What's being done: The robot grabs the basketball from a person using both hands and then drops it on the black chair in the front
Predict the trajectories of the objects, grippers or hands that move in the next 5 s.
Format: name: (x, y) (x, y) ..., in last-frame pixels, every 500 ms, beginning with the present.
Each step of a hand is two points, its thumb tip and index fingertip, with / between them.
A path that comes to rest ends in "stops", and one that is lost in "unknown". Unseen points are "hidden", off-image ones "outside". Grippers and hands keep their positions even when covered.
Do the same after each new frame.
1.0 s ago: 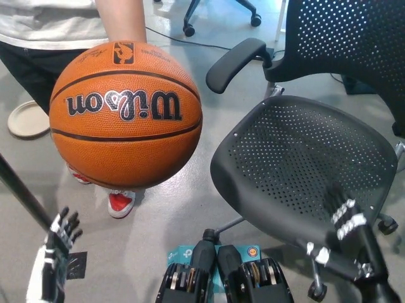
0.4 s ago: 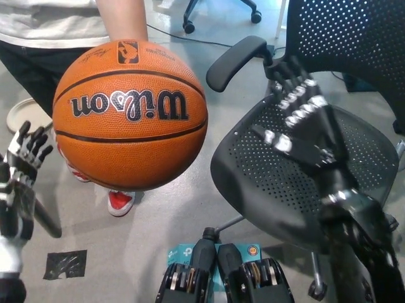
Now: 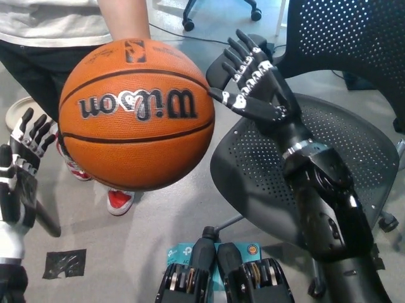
orange basketball: (137, 115) (137, 112) (142, 119) (146, 124) (156, 116) (167, 104) (211, 54) (264, 18) (300, 33) (303, 79) (320, 105)
left robot hand: (5, 146)/(30, 109) (16, 132)/(42, 96) (25, 118)/(49, 84) (57, 107)/(64, 84) (86, 81)/(80, 63) (108, 61)/(99, 46) (153, 15)/(138, 11) outside outside (277, 31)/(255, 40) (284, 31)/(265, 40)
right robot hand: (208, 91)/(223, 64) (201, 89)/(205, 68) (206, 102)/(208, 76) (195, 113)/(206, 85) (203, 109)/(218, 86) (216, 100)/(233, 79) (264, 49)/(285, 25) (328, 11)/(352, 3) (350, 12)/(381, 11) (337, 39)/(372, 36) (359, 32)/(386, 29)
human hand: outside outside outside outside outside outside (147, 144)/(130, 145) (116, 112)/(84, 125) (45, 80)/(48, 93) (37, 76)/(49, 90) (38, 76)/(50, 90)

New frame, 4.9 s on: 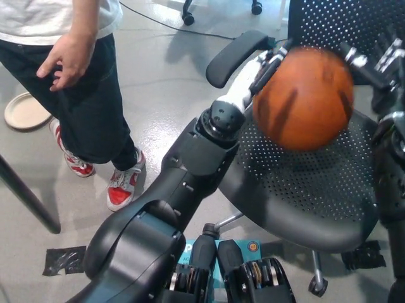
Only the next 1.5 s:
orange basketball: (302, 99) (351, 116) (329, 115) (321, 113)
left robot hand: (290, 41)/(271, 51) (266, 11)/(250, 17) (234, 32)/(228, 28) (180, 122)/(176, 114)
right robot hand: (342, 45)/(376, 42) (392, 8)/(404, 3) outside (350, 125)/(390, 107)

